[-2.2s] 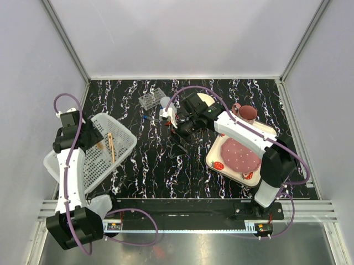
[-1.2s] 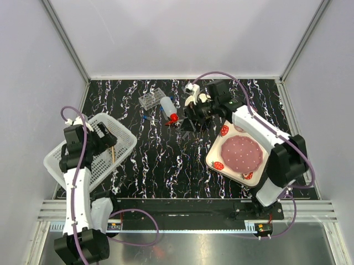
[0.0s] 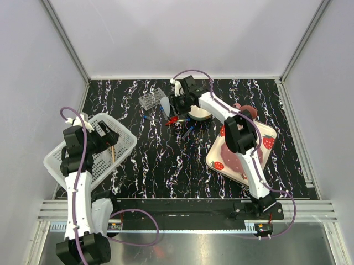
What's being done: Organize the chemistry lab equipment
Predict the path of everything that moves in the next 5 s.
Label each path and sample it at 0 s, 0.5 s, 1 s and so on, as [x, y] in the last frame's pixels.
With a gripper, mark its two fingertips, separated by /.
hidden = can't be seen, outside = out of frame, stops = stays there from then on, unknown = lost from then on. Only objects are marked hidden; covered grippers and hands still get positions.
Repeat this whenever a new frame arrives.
wash bottle with red cap: [169, 108] [169, 108] [166, 106] [164, 110] [161, 114] [157, 123] [157, 124] [154, 124] [122, 124] [113, 133] [111, 144]
robot's left gripper: [102, 143]/[118, 134] [102, 143]/[118, 134] [102, 142]/[118, 134] [109, 141]/[124, 134] [139, 137]/[144, 134] [149, 130]/[155, 127] [157, 128]/[162, 125] [160, 127]/[161, 126] [123, 126]/[126, 125] [100, 133]/[104, 132] [82, 133]/[102, 125]
robot's right gripper: [170, 117]/[177, 115] [169, 120]/[176, 118] [171, 118]/[176, 117] [171, 116]/[176, 114] [170, 130]/[172, 127] [168, 138]/[168, 135] [168, 140]/[168, 136] [168, 142]/[169, 136] [180, 139]/[182, 124] [196, 143]/[199, 129] [198, 143]/[201, 128]

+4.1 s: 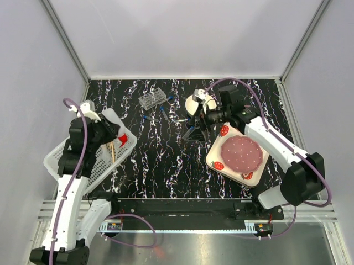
wash bottle with red cap: [115, 124] [113, 135] [112, 144] [112, 144] [112, 144] hidden hidden [112, 144] stops
robot's left gripper: [114, 127]/[118, 126] [96, 135]/[102, 133] [83, 130]/[103, 121] [108, 127]/[124, 120] [125, 131]/[141, 126] [168, 140]/[183, 142] [187, 131]/[195, 134] [185, 133]/[190, 135] [185, 135]/[187, 136] [181, 144]/[181, 144] [182, 140]/[182, 140]
robot's right gripper: [185, 138]/[188, 124] [197, 143]/[200, 129] [199, 143]/[201, 127] [202, 141]/[205, 125] [201, 142]/[204, 128] [208, 135]/[214, 125] [215, 133]/[221, 123] [215, 133]/[221, 123] [214, 133]/[221, 123] [212, 133]/[217, 125] [194, 138]/[197, 135]

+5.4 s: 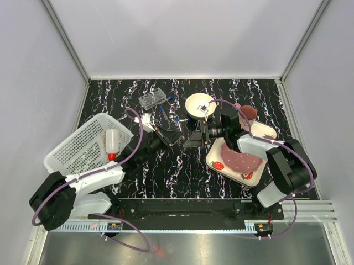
blue-capped test tube: [180, 127] [181, 128] [183, 129] [182, 131] [179, 140] [175, 148] [175, 149] [174, 149] [151, 113] [141, 93] [142, 92]
robot's left gripper: [182, 133]/[182, 133] [184, 133]/[184, 133] [185, 136]/[186, 136] [179, 138]/[187, 135] [164, 132]/[174, 126] [171, 143]/[177, 141] [173, 144]/[176, 143] [174, 144]/[175, 144] [148, 111]/[149, 111] [139, 87]/[141, 87] [140, 83]/[142, 83]
robot's right gripper: [184, 145]/[185, 143] [182, 143]/[184, 142] [183, 143]/[183, 143] [183, 143]/[183, 143] [179, 153]/[179, 152] [180, 160]/[180, 159] [180, 160]/[180, 159] [180, 161]/[180, 158] [186, 161]/[185, 149] [188, 161]/[188, 149] [188, 161]/[188, 149]

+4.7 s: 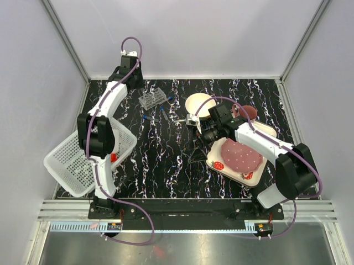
robot's left gripper: [140, 84]/[141, 84] [140, 87]/[141, 86] [140, 89]/[142, 89] [141, 91]/[142, 91] [137, 96]/[146, 94] [116, 92]/[134, 88] [115, 118]/[131, 114] [119, 137]/[135, 135] stops
robot's right gripper: [188, 161]/[188, 149] [189, 161]/[188, 149] [189, 162]/[188, 149] [189, 162]/[189, 150] [189, 162]/[189, 150] [192, 159]/[193, 146] [194, 141]/[196, 126] [189, 127]/[192, 111] [184, 125]/[183, 110] [182, 124]/[181, 114] [180, 127]/[180, 125]

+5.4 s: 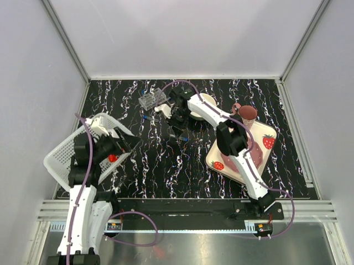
blue-capped test tube: [179, 138] [170, 136] [169, 134] [168, 132] [165, 132] [169, 143] [175, 155] [177, 158] hidden hidden hidden
robot's left gripper: [128, 140]/[140, 138] [143, 143]/[149, 138] [166, 147]/[174, 141] [171, 140]/[175, 137] [172, 139]/[173, 139] [170, 149]/[170, 149] [173, 165]/[174, 165] [176, 169]/[176, 169] [179, 173]/[180, 173] [179, 173]/[179, 173] [177, 171]/[179, 171]
robot's right gripper: [177, 138]/[178, 137] [169, 136]/[170, 135] [168, 132]/[168, 133] [168, 132]/[168, 132] [169, 132]/[170, 133] [184, 140]/[185, 130] [201, 156]/[194, 136] [198, 168]/[185, 150] [190, 169]/[181, 159] [185, 166]/[182, 163] [185, 167]/[184, 165]

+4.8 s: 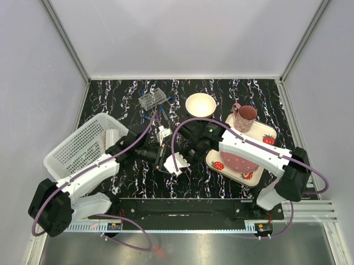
blue-capped test tube: hidden [179, 168] [178, 149] [178, 148] [178, 148] [178, 147] hidden hidden [151, 91] stops
robot's left gripper: [179, 173]/[179, 173] [166, 156]/[173, 158] [161, 145]/[167, 142] [171, 142]/[173, 139] [176, 142]/[177, 141] [177, 143]/[177, 143] [152, 112]/[153, 112] [151, 86]/[152, 85] [147, 84]/[148, 84] stops
robot's right gripper: [186, 167]/[183, 164] [187, 171]/[186, 169] [181, 160]/[181, 159] [178, 155]/[178, 154] [178, 155]/[178, 154] [181, 160]/[180, 153] [200, 140]/[204, 129] [205, 145]/[207, 131] [206, 148]/[208, 134] stops

